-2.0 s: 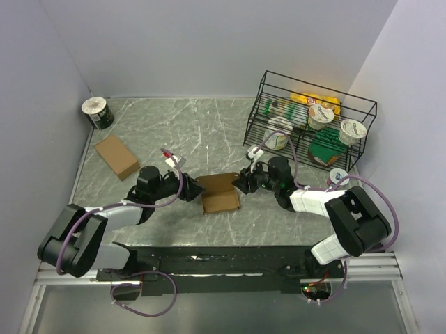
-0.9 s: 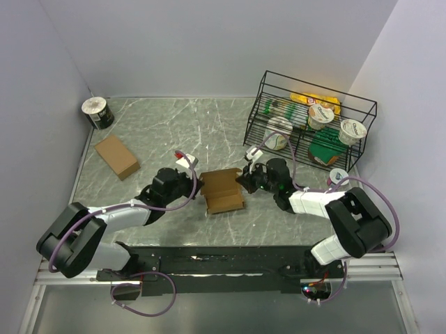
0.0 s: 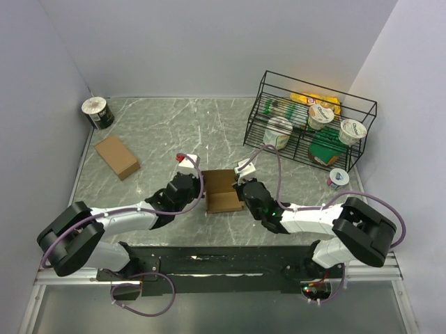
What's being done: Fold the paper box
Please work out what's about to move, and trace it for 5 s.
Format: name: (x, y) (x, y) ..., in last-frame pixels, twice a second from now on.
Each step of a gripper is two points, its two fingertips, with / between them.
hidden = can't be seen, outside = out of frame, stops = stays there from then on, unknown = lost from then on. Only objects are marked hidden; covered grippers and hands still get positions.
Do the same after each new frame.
brown paper box with flap lid: (222, 191) (224, 192) (226, 192) (224, 181) (225, 180) (223, 184) (223, 186) (224, 184) (224, 182) (227, 185) (226, 188)
robot's left gripper: (205, 180)/(205, 180) (207, 182)/(207, 182) (205, 180)/(218, 182) (193, 178)/(208, 183) (196, 174)/(207, 181) (202, 165)/(210, 171) (206, 168)/(210, 171) (210, 169)/(210, 169) (211, 170)/(211, 170) (213, 177)/(213, 177) (212, 180)/(212, 180)

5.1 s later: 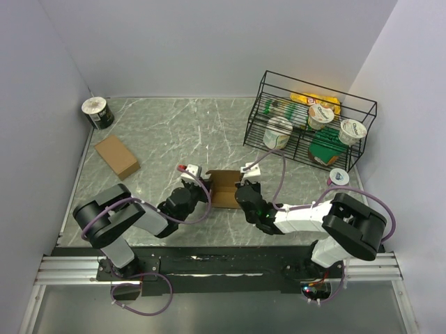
brown paper box with flap lid: (226, 189) (226, 193) (225, 191) (224, 188) (222, 184) (226, 184) (226, 189) (227, 190) (228, 192) (232, 195) (235, 196)
robot's left gripper: (212, 180)/(212, 180) (213, 184)/(213, 184) (213, 183)/(213, 183) (212, 181)/(212, 181) (212, 174)/(212, 174) (215, 175)/(215, 175) (216, 182)/(216, 182) (218, 184)/(218, 184) (218, 194)/(218, 194) stops
robot's right gripper: (244, 180)/(244, 180) (245, 184)/(245, 184) (245, 184)/(245, 184) (244, 183)/(244, 183) (242, 174)/(242, 174) (245, 176)/(245, 176) (247, 180)/(247, 180) (248, 184)/(248, 184) (231, 191)/(249, 186) (233, 213)/(252, 201) (237, 225)/(253, 211)

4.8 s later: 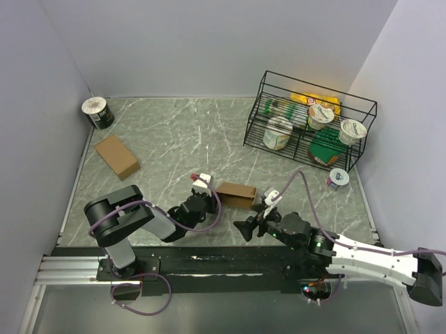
brown paper box with flap lid: (236, 196) (235, 196) (235, 197) (234, 199) (235, 199) (237, 199) (238, 200) (238, 200) (239, 202) (242, 207) (239, 204)
robot's left gripper: (219, 193)/(219, 193) (218, 193)/(218, 193) (212, 190)/(221, 194) (202, 191)/(216, 198) (207, 177)/(220, 180) (220, 188)/(226, 189) (222, 189)/(225, 189) (224, 188)/(225, 188) (223, 189)/(224, 190) (225, 197)/(226, 197) (215, 195)/(227, 197)
robot's right gripper: (234, 222)/(250, 207) (231, 199)/(250, 186) (227, 185)/(240, 180) (227, 189)/(234, 186) (228, 194)/(233, 191) (227, 200)/(232, 198) (226, 200)/(232, 197) (226, 201)/(232, 198) (226, 202)/(234, 197) (231, 200)/(243, 195) (231, 202)/(243, 197)

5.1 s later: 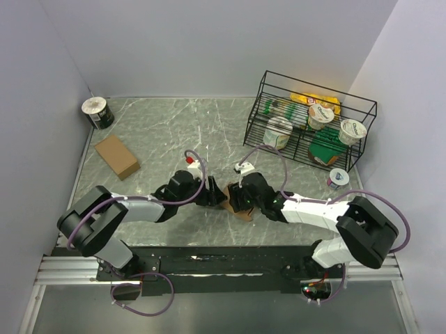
brown paper box with flap lid: (239, 203) (239, 202) (240, 202) (243, 204) (244, 201) (245, 198) (247, 197) (247, 197) stops
robot's left gripper: (214, 195)/(226, 197) (204, 197)/(219, 199) (210, 199)/(219, 201) (212, 198)/(219, 200) (212, 197)/(219, 199) (209, 195)/(216, 197) (207, 193)/(215, 196) (209, 192)/(218, 196) (211, 188)/(220, 192) stops
robot's right gripper: (230, 202)/(243, 196) (227, 199)/(244, 189) (230, 206)/(245, 192) (229, 206)/(243, 190) (232, 203)/(242, 191) (233, 199)/(239, 191) (230, 204)/(244, 187) (234, 194)/(250, 180) stops

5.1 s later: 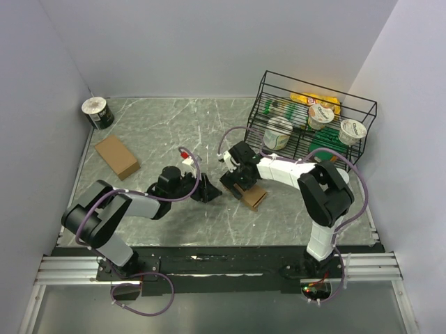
brown paper box with flap lid: (247, 193) (241, 196) (227, 205) (228, 208) (230, 209) (231, 208) (234, 206) (235, 201) (235, 199) (235, 198) (237, 193)
robot's left gripper: (212, 188)/(221, 192) (202, 169)/(213, 176) (201, 183)/(209, 195) (206, 191)/(212, 199) (211, 192)/(215, 196) (215, 194)/(218, 196) (216, 191)/(221, 196) (215, 184)/(222, 190) (214, 187)/(218, 190) (216, 188)/(216, 188) (217, 185)/(217, 185)
robot's right gripper: (237, 196)/(250, 182) (231, 202)/(243, 189) (219, 208)/(222, 200) (220, 207)/(221, 204) (221, 209)/(223, 207) (221, 206)/(227, 203) (221, 203)/(229, 199) (224, 197)/(230, 195) (224, 196)/(230, 195) (225, 195)/(231, 195) (228, 189)/(236, 187)

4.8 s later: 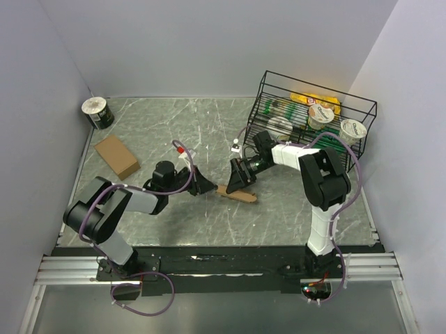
brown paper box with flap lid: (236, 194) (237, 191) (237, 189) (234, 195) (231, 192) (231, 193) (229, 194) (226, 198) stops
robot's left gripper: (217, 186)/(217, 186) (218, 185)/(218, 185) (217, 186)/(217, 186) (213, 189)/(213, 189) (211, 186)/(211, 186) (211, 186)/(211, 186) (200, 175)/(213, 176) (193, 183)/(205, 193) (203, 182)/(211, 194) (206, 185)/(211, 193) (207, 187)/(208, 189)
robot's right gripper: (227, 191)/(234, 190) (228, 188)/(237, 185) (229, 180)/(239, 178) (243, 174)/(255, 171) (225, 194)/(236, 175) (224, 203)/(231, 183) (226, 200)/(229, 191) (225, 203)/(227, 195) stops

